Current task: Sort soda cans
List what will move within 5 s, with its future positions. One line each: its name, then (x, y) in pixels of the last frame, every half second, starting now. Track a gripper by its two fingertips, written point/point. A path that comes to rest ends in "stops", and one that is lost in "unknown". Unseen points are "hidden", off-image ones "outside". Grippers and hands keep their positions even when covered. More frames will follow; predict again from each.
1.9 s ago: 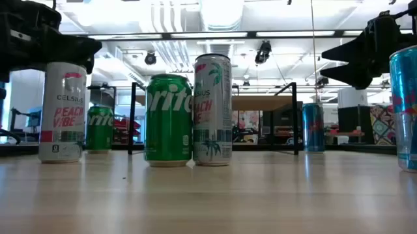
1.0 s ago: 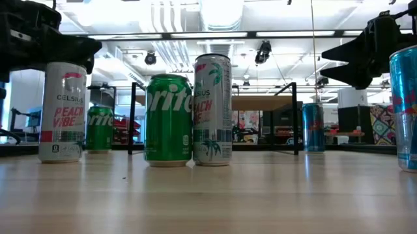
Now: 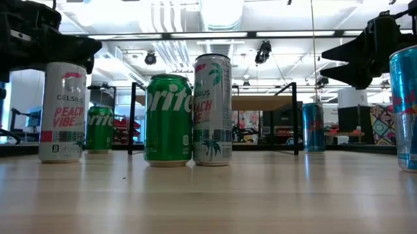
robot's left gripper: (101, 47)/(97, 45) (101, 47)/(97, 45) (103, 41)/(99, 37) (111, 48)/(109, 45) (115, 62)/(116, 60) (117, 66)/(118, 64) (124, 52)/(125, 50) (138, 64)/(139, 63) (146, 52)/(147, 49) (145, 89)/(152, 83) (152, 81)/(158, 74)
robot's right gripper: (321, 69)/(320, 82) (320, 61)/(319, 76) (320, 48)/(319, 66) (319, 45)/(319, 65) (317, 62)/(320, 74) (317, 65)/(316, 82) (314, 69)/(316, 75) (313, 69)/(314, 70) (313, 55)/(321, 60) (318, 56)/(327, 59) (304, 94)/(311, 94)

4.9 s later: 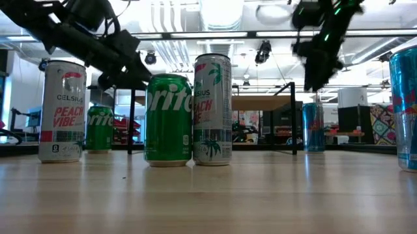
blue Red Bull can: (313, 127) (313, 127) (313, 127) (313, 127) (313, 127) (313, 127) (313, 127) (312, 96) (300, 72) (283, 69) (270, 74)
robot's left gripper: (150, 87)/(157, 81) (152, 69)/(158, 62) (154, 64)/(159, 57) (153, 64)/(158, 58) (153, 64)/(158, 58) (153, 64)/(159, 58) (153, 64)/(158, 58) (153, 64)/(158, 58) (154, 60)/(160, 55) stops
robot's right gripper: (306, 93)/(313, 93) (302, 93)/(309, 93) (309, 81)/(314, 83) (314, 91)/(325, 90) (308, 102)/(315, 101) (307, 112)/(315, 112) (307, 114)/(312, 114) (307, 79)/(315, 80) (294, 53)/(304, 55) (279, 55)/(287, 56) (263, 60)/(270, 63)

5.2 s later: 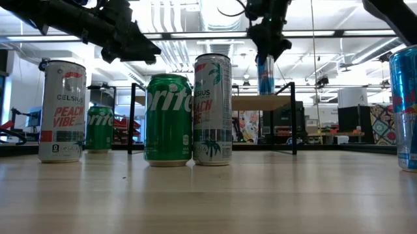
green Sprite can: (99, 130) (99, 130) (99, 130) (99, 130) (99, 130) (99, 130) (100, 130) (101, 130) (102, 129) (105, 129) (110, 129)
robot's left gripper: (155, 58)/(160, 53) (155, 58)/(160, 53) (154, 60)/(159, 56) (148, 61)/(155, 56) (135, 62)/(144, 58) (138, 65)/(146, 61) (113, 76)/(129, 73) (85, 97)/(104, 101) (90, 107)/(108, 110) (99, 116)/(114, 120) (103, 116)/(119, 120)
robot's right gripper: (261, 66)/(269, 68) (257, 70)/(263, 72) (254, 69)/(264, 72) (263, 41)/(273, 47) (276, 21)/(284, 33) (281, 39)/(287, 51) (276, 45)/(279, 60) (280, 33)/(280, 51) (280, 30)/(279, 48) stops

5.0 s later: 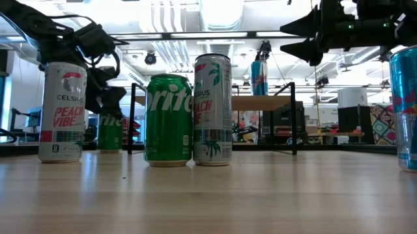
green Sprite can: (110, 129) (105, 120) (103, 120) (102, 127) (105, 129) stops
robot's left gripper: (103, 116)/(119, 120) (101, 104)/(116, 107) (100, 98)/(115, 101) (94, 119)/(111, 121) (103, 88)/(120, 89) (125, 61)/(140, 57) (136, 34)/(147, 23) (141, 25)/(153, 15) (144, 21)/(155, 14) (150, 31)/(164, 28) (162, 30)/(178, 29)
robot's right gripper: (279, 30)/(279, 47) (279, 34)/(279, 51) (279, 39)/(280, 56) (279, 42)/(280, 59) (280, 49)/(285, 64) (293, 50)/(294, 70) (319, 17)/(314, 46) (346, 14)/(341, 52) (402, 24)/(399, 46) outside outside

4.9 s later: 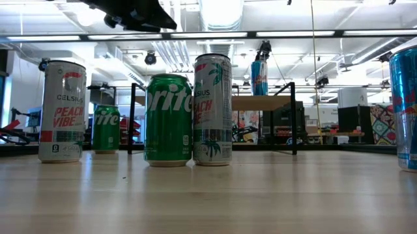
blue Red Bull can: (416, 109) (411, 109) (407, 109) (407, 109) (407, 109) (407, 109) (402, 105) (364, 84) (305, 64) (268, 57) (264, 69)
robot's left gripper: (160, 30)/(176, 28) (157, 32)/(172, 30) (146, 32)/(160, 27) (143, 27)/(156, 21) (144, 23)/(157, 19) (147, 21)/(160, 16) (147, 22)/(160, 17) (147, 22)/(160, 17) (156, 25)/(169, 20) (159, 30)/(174, 27) (152, 33)/(169, 34)
robot's right gripper: outside outside outside outside (395, 34)/(403, 48) (396, 59)/(407, 71) (403, 82)/(413, 89) (346, 57)/(354, 63) (284, 32)/(294, 38) (258, 46)/(267, 48) (254, 61)/(263, 63)

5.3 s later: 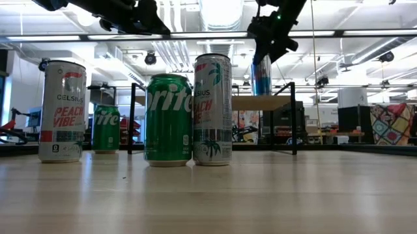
robot's left gripper: (152, 33)/(169, 33) (152, 33)/(169, 33) (158, 38)/(173, 37) (187, 40)/(202, 36) (143, 52)/(160, 50) (130, 26)/(136, 15) (84, 16)/outside (22, 27)/outside outside outside outside
robot's right gripper: (255, 65)/(264, 67) (256, 51)/(269, 57) (278, 38)/(291, 50) (280, 55)/(287, 71) (293, 66)/(289, 85) (294, 62)/(281, 77) (284, 61)/(274, 75) (275, 69)/(271, 84) (271, 66)/(269, 79) (276, 77)/(275, 89) (276, 75)/(274, 87)

